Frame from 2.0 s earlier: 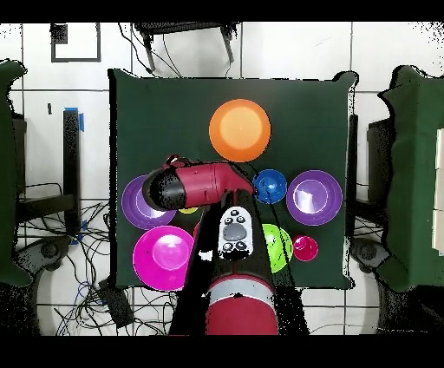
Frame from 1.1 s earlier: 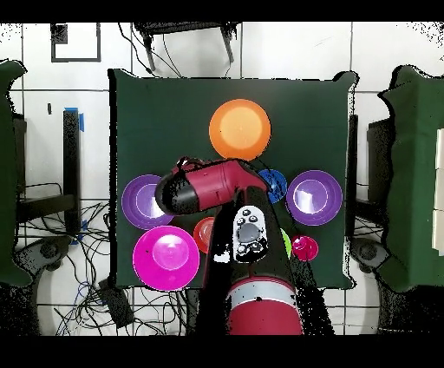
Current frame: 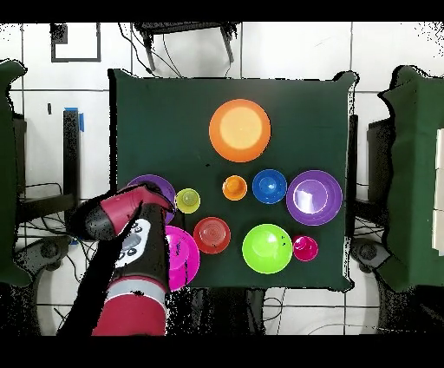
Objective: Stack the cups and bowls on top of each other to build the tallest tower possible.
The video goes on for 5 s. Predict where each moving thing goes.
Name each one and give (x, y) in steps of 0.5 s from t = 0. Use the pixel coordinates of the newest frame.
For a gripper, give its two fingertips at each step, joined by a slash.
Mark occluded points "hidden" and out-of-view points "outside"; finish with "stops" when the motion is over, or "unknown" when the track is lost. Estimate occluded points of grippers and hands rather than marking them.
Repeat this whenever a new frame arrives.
purple bowl: (149, 201) (149, 201) (144, 200) (141, 200) (141, 202) (141, 205) (141, 206) (141, 206) (138, 203) stops
gripper: (139, 193)/(151, 195) (128, 197)/(140, 200) (121, 196)/(133, 200) (119, 194)/(131, 199) (120, 192)/(132, 197) (122, 186)/(134, 191) (117, 182)/(130, 187) (116, 186)/(129, 191) (112, 194)/(124, 199) (110, 201)/(122, 206) (113, 200)/(123, 204)

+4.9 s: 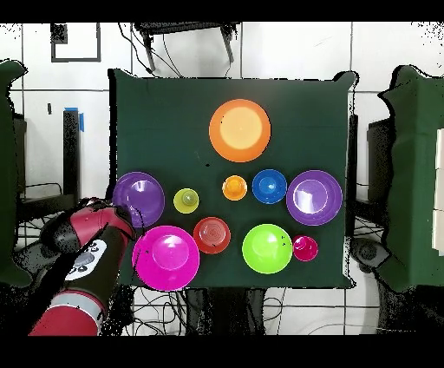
purple bowl: (138, 199) (145, 201) (148, 208) (148, 192) (150, 172) (166, 150) (223, 117) (251, 117) (248, 131) stops
gripper: (112, 200)/(123, 205) (121, 196)/(122, 196) (125, 194)/(125, 194) (124, 174)/(124, 174) (116, 154)/(116, 154) (143, 129)/(143, 129) (194, 103)/(194, 103) (225, 107)/(225, 107) (222, 130)/(222, 130) (221, 124)/(221, 124) (220, 124)/(220, 124)

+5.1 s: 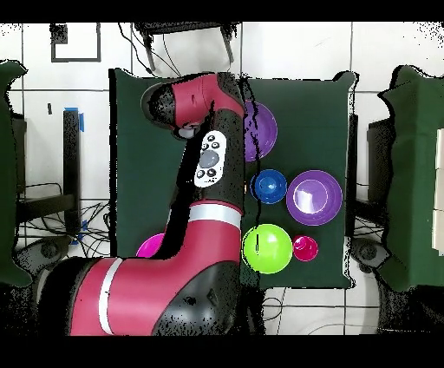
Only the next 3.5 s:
purple bowl: (246, 131) (246, 131) (243, 128) (241, 124) stops
gripper: (220, 124)/(220, 124) (220, 124)/(220, 124) (217, 121)/(217, 121) (214, 116)/(214, 116) (207, 112)/(219, 113) (205, 115)/(218, 115) (205, 126)/(218, 126) (204, 141)/(217, 142)

